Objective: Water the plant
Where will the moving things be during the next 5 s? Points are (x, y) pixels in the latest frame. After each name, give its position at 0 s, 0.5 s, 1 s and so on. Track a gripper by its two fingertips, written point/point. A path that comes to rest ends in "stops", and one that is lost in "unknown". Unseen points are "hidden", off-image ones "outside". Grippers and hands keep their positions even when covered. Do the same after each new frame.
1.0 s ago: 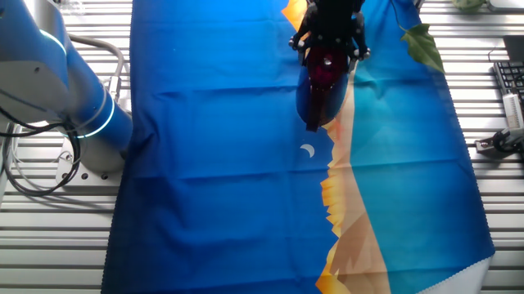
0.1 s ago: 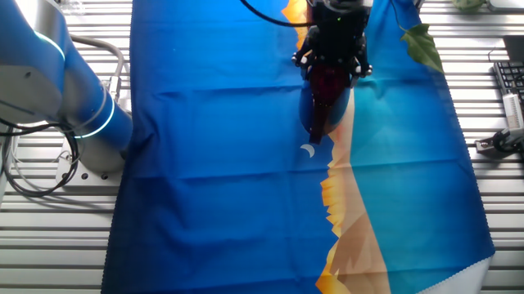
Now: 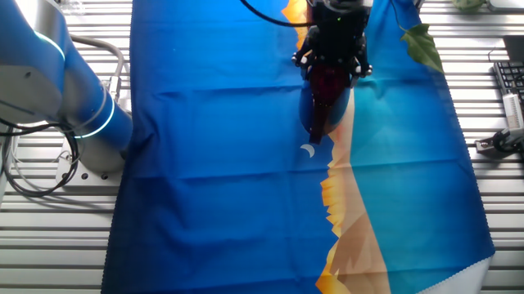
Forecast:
metal watering can with dark red top: (324, 101) (325, 104) (323, 107) (322, 109) stops
gripper: (308, 77)/(350, 84) (309, 81)/(351, 87) (308, 84)/(349, 93) (306, 90)/(346, 100) stops

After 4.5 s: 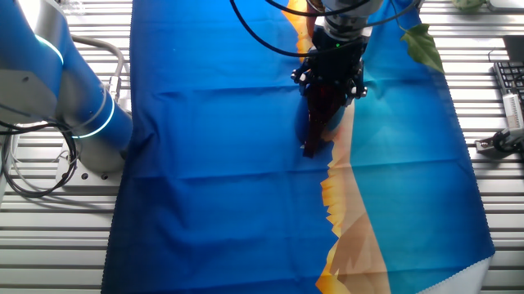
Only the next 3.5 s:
gripper: (306, 92)/(346, 102) (306, 92)/(346, 102) (304, 91)/(348, 102) (305, 90)/(349, 102) (305, 87)/(350, 100) (309, 79)/(356, 94) (313, 70)/(360, 87) (312, 70)/(359, 87)

